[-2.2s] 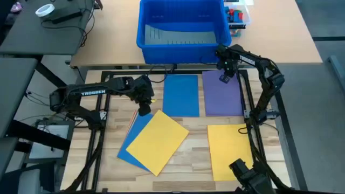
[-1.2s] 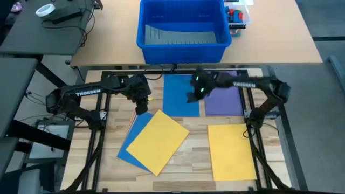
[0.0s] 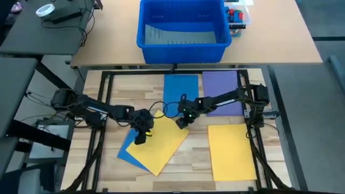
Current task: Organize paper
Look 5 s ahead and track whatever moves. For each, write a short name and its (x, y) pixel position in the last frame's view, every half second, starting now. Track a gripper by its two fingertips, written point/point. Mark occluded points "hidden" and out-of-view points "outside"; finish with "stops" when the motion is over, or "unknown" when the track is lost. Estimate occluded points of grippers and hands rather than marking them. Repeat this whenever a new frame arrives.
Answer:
yellow paper sheet: (157, 142) (157, 143) (157, 144) (172, 137) (213, 151) (225, 148) (227, 154) stops
left gripper: (152, 136)/(153, 134) (153, 136)/(153, 134) (155, 135)/(155, 134) (151, 133)/(151, 131) (151, 129)/(152, 128) stops
right gripper: (181, 124)/(176, 117) (178, 125)/(176, 121) (176, 126)/(175, 124) (190, 117)/(189, 115) (215, 121)/(215, 119) (215, 120)/(214, 119) (213, 127)/(213, 126) (214, 127)/(213, 124) (214, 128)/(213, 122) (200, 125)/(199, 119) (195, 134)/(193, 129)

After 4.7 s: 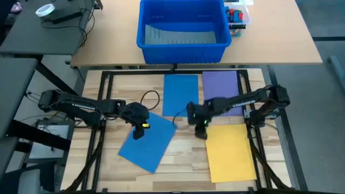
right gripper: (192, 124)/(191, 118) (197, 141)/(195, 136) (200, 141)/(198, 136) (200, 140)/(198, 135) (185, 136)/(184, 131) (172, 134)/(171, 128) (168, 134)/(167, 127) (166, 131)/(165, 126) (165, 131)/(163, 128) (167, 131)/(165, 128) (169, 131)/(167, 129)

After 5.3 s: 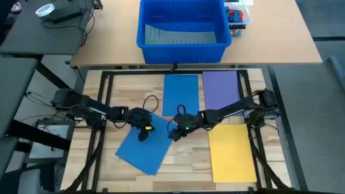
blue paper sheet: (146, 142) (145, 142) (145, 142) (148, 143) (151, 144) (152, 144) (154, 145) (164, 148) (165, 148) (165, 148) (169, 147)
left gripper: (154, 130)/(155, 129) (144, 129)/(145, 127) (138, 128)/(139, 126) (138, 128)/(139, 126) (139, 128)/(140, 127) (141, 130)/(141, 128) (142, 130)/(142, 129) (142, 130)/(142, 129) (150, 123)/(151, 121) (158, 134)/(159, 132) (161, 139)/(162, 137)
right gripper: (170, 131)/(168, 129) (160, 135)/(159, 133) (157, 137)/(156, 134) (163, 136)/(162, 134) (167, 137)/(165, 135) (167, 137)/(166, 135) (169, 138)/(168, 136) (178, 140)/(177, 137) (187, 131)/(184, 125) (192, 125)/(188, 119) (192, 123)/(190, 118)

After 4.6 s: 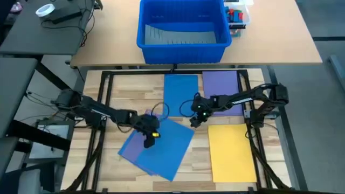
blue paper sheet: (165, 148) (170, 147) (174, 146) (177, 136) (179, 119) (181, 102) (183, 95) stops
mixed paper stack with purple sheet: (149, 142) (152, 142) (156, 142) stops
left gripper: (160, 137)/(160, 135) (162, 139)/(162, 137) (164, 141)/(165, 139) (159, 132)/(160, 131) (150, 117)/(151, 115) (141, 101)/(141, 99) (137, 95)/(137, 93) (137, 94)/(137, 93) (141, 93)/(141, 92) (146, 92)/(146, 90) (152, 91)/(152, 89)
right gripper: (193, 124)/(189, 119) (192, 122)/(190, 118) (192, 121)/(190, 118) (191, 111)/(190, 109) (189, 95)/(188, 93) (188, 80)/(187, 78) (187, 72)/(186, 69) (187, 70)/(185, 65) (186, 67)/(183, 62) (183, 65)/(181, 59) (181, 62)/(178, 57)

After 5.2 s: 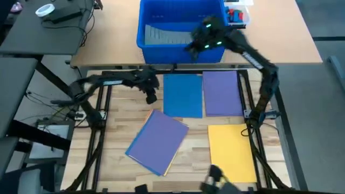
left gripper: (158, 89)/(158, 87) (170, 88)/(170, 86) (173, 88)/(173, 87) (175, 86)/(175, 85) (174, 83)/(174, 82) (172, 80)/(172, 78) (169, 75)/(169, 73) (166, 74)/(166, 72) stops
right gripper: (188, 53)/(185, 48) (199, 52)/(196, 49) (200, 56)/(197, 52) (200, 54)/(197, 51) (200, 60)/(197, 56) (198, 69)/(195, 64) (196, 85)/(195, 79) (196, 106)/(195, 101) (197, 113)/(196, 109) stops

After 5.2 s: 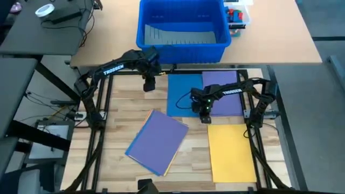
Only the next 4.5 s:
left gripper: (165, 74)/(165, 72) (164, 74)/(164, 72) (164, 73)/(164, 72) (162, 74)/(162, 72) (160, 79)/(160, 77) (160, 82)/(160, 80) (160, 82)/(160, 80) (161, 83)/(161, 82) (162, 87)/(162, 86) (162, 91)/(163, 89)
right gripper: (196, 112)/(195, 108) (194, 108)/(193, 104) (192, 104)/(191, 100) (192, 104)/(191, 100) (193, 108)/(192, 105) (194, 110)/(193, 107) (194, 109)/(194, 106) (192, 106)/(192, 103) (188, 102)/(187, 99) (184, 99)/(183, 95)

